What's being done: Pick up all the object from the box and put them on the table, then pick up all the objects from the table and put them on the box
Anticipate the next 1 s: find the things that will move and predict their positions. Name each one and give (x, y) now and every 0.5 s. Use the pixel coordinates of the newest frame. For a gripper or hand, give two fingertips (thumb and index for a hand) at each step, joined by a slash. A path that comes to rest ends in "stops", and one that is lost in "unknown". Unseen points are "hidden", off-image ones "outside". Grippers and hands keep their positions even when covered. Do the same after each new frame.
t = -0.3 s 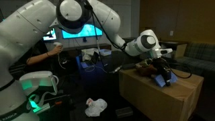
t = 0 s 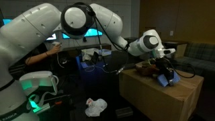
blue sponge: (169, 79) (171, 84) (171, 84)
human hand: (58, 45)/(61, 46) (52, 38)/(55, 39) outside
gripper: (172, 86)/(171, 85) (174, 81)/(167, 80) (162, 68)/(154, 68)

